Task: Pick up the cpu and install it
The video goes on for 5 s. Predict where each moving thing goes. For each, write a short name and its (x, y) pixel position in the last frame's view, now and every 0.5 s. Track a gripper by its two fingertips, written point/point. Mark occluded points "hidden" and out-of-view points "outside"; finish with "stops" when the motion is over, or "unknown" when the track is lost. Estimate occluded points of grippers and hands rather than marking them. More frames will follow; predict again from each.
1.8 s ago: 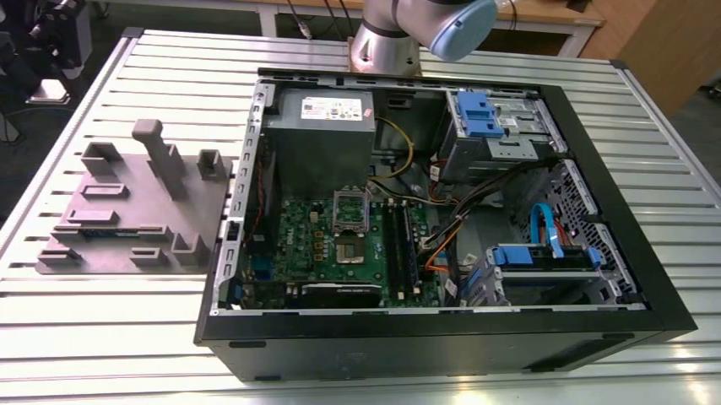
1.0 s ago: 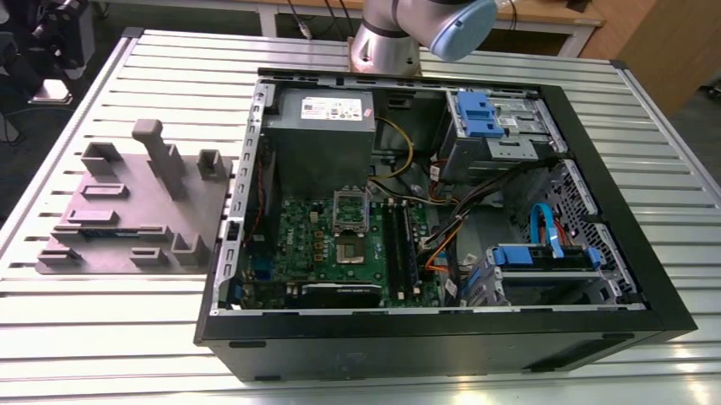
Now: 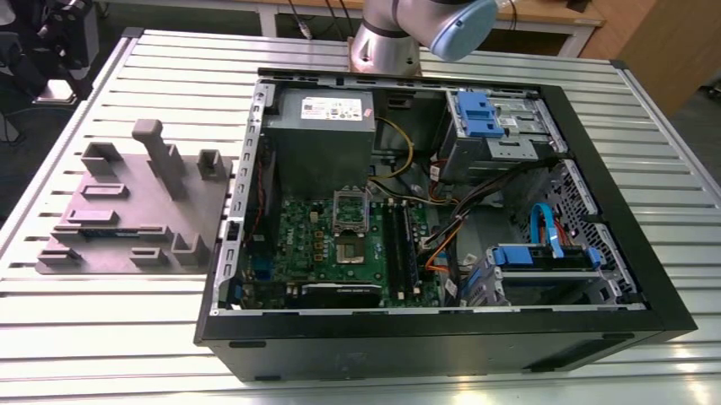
silver square CPU: (55, 91) (57, 91) (58, 91) (61, 92) (63, 92) (66, 92) (71, 93) (76, 94) (81, 94) (88, 94) (95, 94)
gripper: (85, 101)/(47, 100) (87, 101)/(48, 100) (90, 101)/(51, 100) (94, 102)/(55, 100) (96, 102)/(58, 100) (95, 103)/(57, 102) (97, 104)/(59, 102) (103, 104)/(64, 103) (110, 104)/(72, 103) (117, 105)/(79, 103) (122, 105)/(84, 103)

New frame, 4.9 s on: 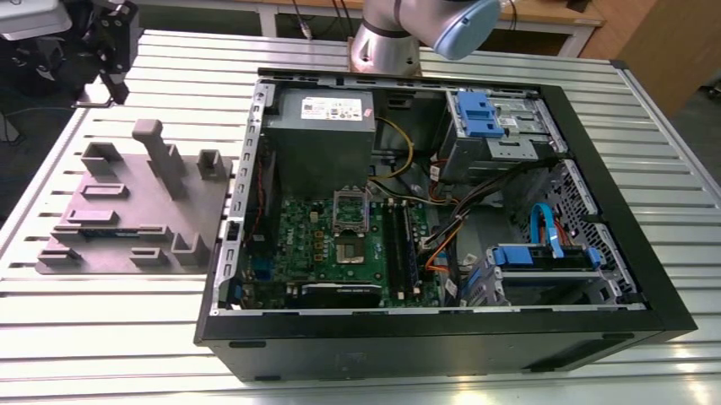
silver square CPU: (94, 94) (99, 94) (104, 94) (108, 94) (113, 94) (117, 94) (119, 94) (122, 95) (125, 96) (129, 96) (132, 97)
gripper: (121, 105)/(83, 103) (126, 105)/(88, 103) (130, 105)/(93, 103) (135, 105)/(98, 103) (141, 105)/(103, 104) (145, 105)/(108, 104) (147, 105)/(109, 104) (147, 105)/(109, 104) (146, 107)/(108, 105) (151, 107)/(113, 105) (158, 107)/(121, 106)

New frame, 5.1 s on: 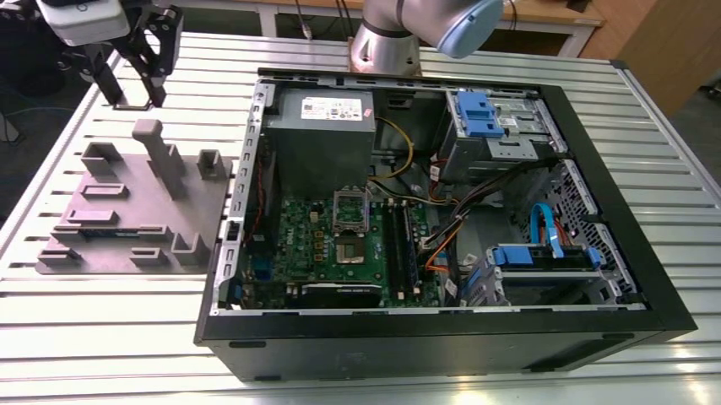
silver square CPU: (133, 97) (139, 97) (140, 97) (142, 97) (143, 97) (144, 97) (145, 98) (147, 98) (149, 98) stops
gripper: (159, 107)/(122, 106) (164, 107)/(127, 106) (167, 107)/(129, 106) (168, 107)/(131, 106) (169, 108)/(132, 106) (170, 108)/(133, 106) (171, 108)/(134, 106) (173, 108)/(135, 106) (175, 108)/(137, 106) (178, 108)/(141, 106) (180, 108)/(143, 106)

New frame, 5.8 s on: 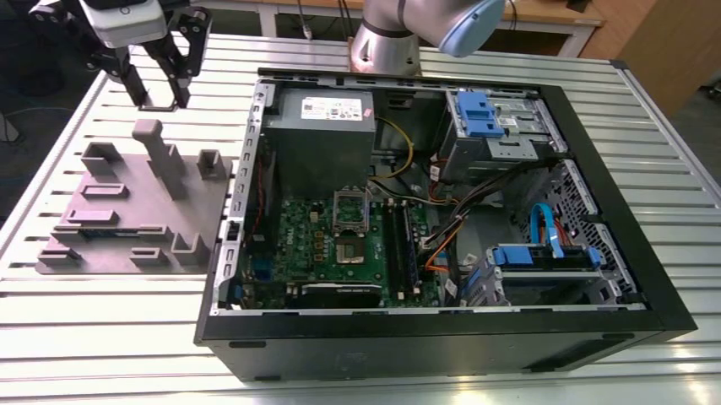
silver square CPU: (158, 98) (159, 98) (161, 98) (162, 98) (164, 98) (167, 98) (170, 99) (173, 99) (177, 99) (182, 100) (187, 100)
gripper: (183, 108)/(146, 106) (185, 108)/(148, 106) (186, 108)/(149, 106) (187, 108)/(150, 106) (188, 108)/(151, 106) (192, 108)/(155, 107) (196, 108)/(159, 107) (199, 108)/(162, 107) (201, 108)/(164, 107) (201, 108)/(164, 107) (208, 109)/(171, 107)

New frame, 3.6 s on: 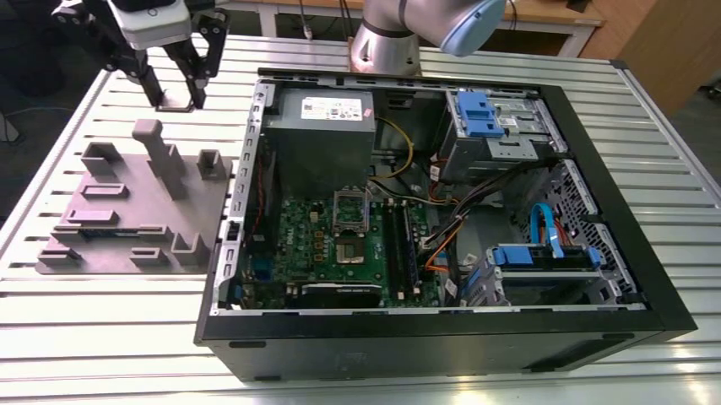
silver square CPU: (173, 99) (178, 99) (183, 100) (188, 100) (192, 102) (195, 106) (202, 109) (217, 110) (235, 112) (252, 114) (269, 115)
gripper: (200, 108)/(163, 107) (201, 108)/(164, 107) (202, 108)/(165, 107) (210, 109)/(173, 107) (216, 110)/(180, 108) (215, 116)/(178, 115) (227, 117)/(190, 116) (240, 119)/(204, 117) (257, 121)/(221, 119) (275, 123)/(240, 121) (291, 124)/(256, 122)

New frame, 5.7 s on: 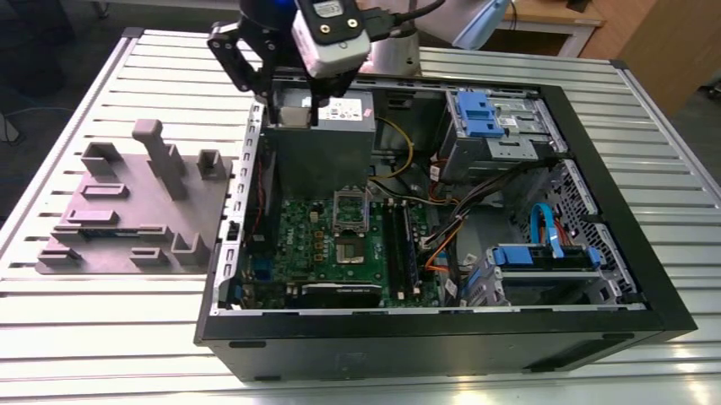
silver square CPU: (293, 116) (310, 117) (325, 117) (338, 118) (347, 119) (350, 119) (350, 120) (351, 122) (351, 126) stops
gripper: (314, 125)/(279, 123) (330, 125)/(296, 124) (345, 126)/(311, 124) (357, 126)/(323, 125) (367, 127)/(334, 125) (369, 127)/(335, 125) (369, 127)/(336, 125) (369, 128)/(336, 126) (369, 132)/(336, 131) stops

